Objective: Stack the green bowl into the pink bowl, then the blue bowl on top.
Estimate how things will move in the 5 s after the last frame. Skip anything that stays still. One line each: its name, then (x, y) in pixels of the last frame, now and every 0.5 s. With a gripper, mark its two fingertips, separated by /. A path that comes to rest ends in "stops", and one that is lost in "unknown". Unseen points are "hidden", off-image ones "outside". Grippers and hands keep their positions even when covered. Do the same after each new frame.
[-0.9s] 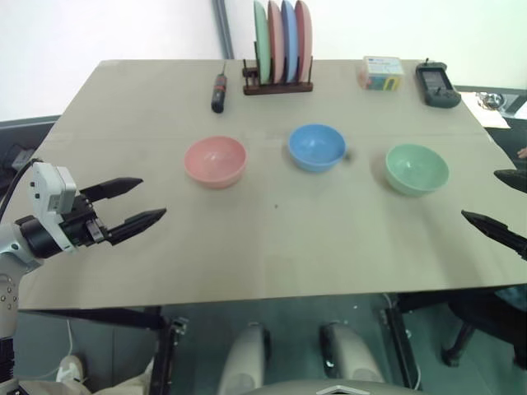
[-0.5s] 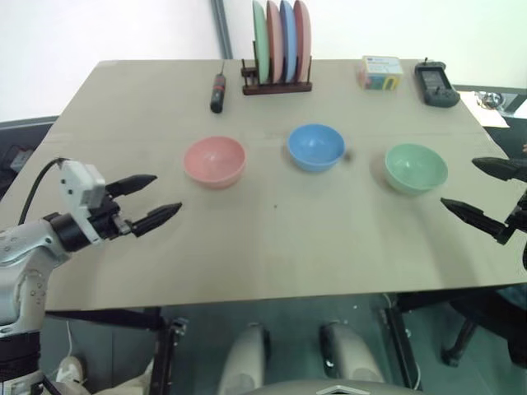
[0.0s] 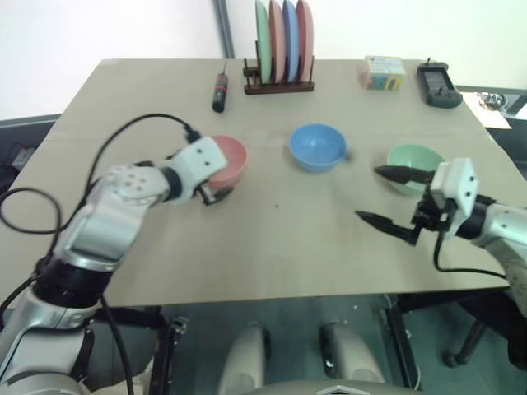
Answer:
pink bowl: (216, 162) (209, 153) (267, 183) (296, 202) (291, 204) (290, 204) (290, 204) (290, 204) (290, 204) (287, 205) (285, 206)
green bowl: (417, 170) (417, 170) (419, 170) (420, 170) (411, 168) (414, 157) (361, 149) (287, 200) (292, 197) (289, 199) (285, 201)
blue bowl: (317, 148) (317, 148) (319, 148) (319, 148) (313, 147) (313, 147) (314, 147) (314, 147) (314, 147) (317, 142) (319, 137)
left gripper: (212, 158)/(234, 188) (224, 169)/(234, 179) (271, 203)/(276, 213) (287, 206)/(284, 238) (247, 183)/(251, 227) (222, 182)/(234, 224) (209, 184)/(226, 224) (207, 179)/(225, 219) (209, 184)/(227, 223) (198, 194)/(220, 233) (188, 204)/(212, 244)
right gripper: (374, 170)/(355, 211) (354, 173)/(337, 216) (374, 176)/(353, 217) (393, 189)/(370, 228) (408, 170)/(384, 200) (401, 166)/(389, 178) (363, 170)/(343, 183) (279, 207)/(278, 228) (330, 129)/(319, 170) (324, 144)/(315, 169) (317, 160)/(311, 168)

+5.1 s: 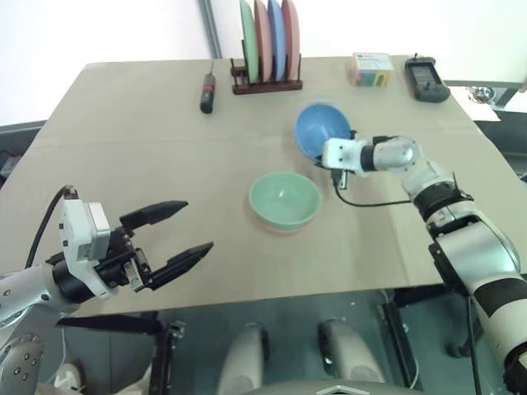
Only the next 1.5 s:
blue bowl: (323, 132) (309, 158) (296, 183) (291, 193)
left gripper: (189, 203)/(214, 243) (179, 208)/(203, 245) (169, 212)/(193, 248) (154, 214)/(179, 248)
right gripper: (320, 156)/(315, 164) (353, 169)/(344, 188) (386, 182)/(374, 212) (421, 186)/(405, 222)

